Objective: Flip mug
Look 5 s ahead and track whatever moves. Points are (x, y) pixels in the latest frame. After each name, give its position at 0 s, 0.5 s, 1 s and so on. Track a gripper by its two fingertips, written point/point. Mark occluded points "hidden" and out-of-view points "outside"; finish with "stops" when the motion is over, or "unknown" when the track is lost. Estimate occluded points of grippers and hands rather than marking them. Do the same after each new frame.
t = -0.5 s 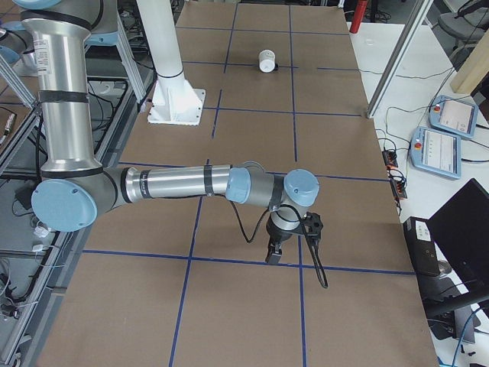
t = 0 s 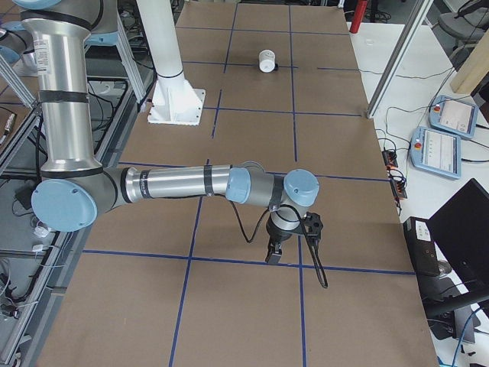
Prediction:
white mug: (267, 61) (267, 61) (267, 61) (267, 61) (267, 61) (267, 62) (267, 63) (268, 65) (270, 70) (273, 75) (272, 82)
left gripper: outside outside outside (277, 28)/(277, 24) (268, 42)/(267, 39) (268, 49)/(267, 46) (268, 55)/(267, 53) (269, 62)/(268, 59) (272, 68)/(272, 66) (276, 75)/(275, 73) (276, 83)/(275, 80)

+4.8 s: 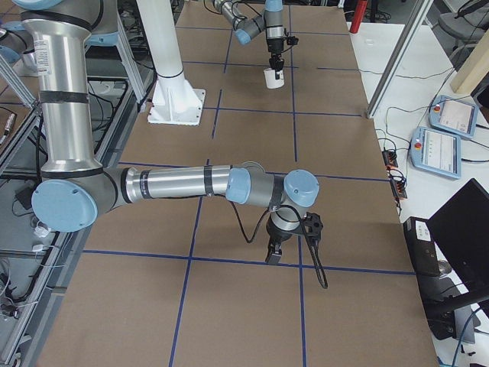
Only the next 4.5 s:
white mug: (274, 78) (269, 87) (264, 96) (260, 102) stops
left gripper: (277, 79)/(277, 76) (274, 88)/(272, 84) (271, 97)/(267, 91) (269, 104)/(264, 96) outside outside outside outside outside outside

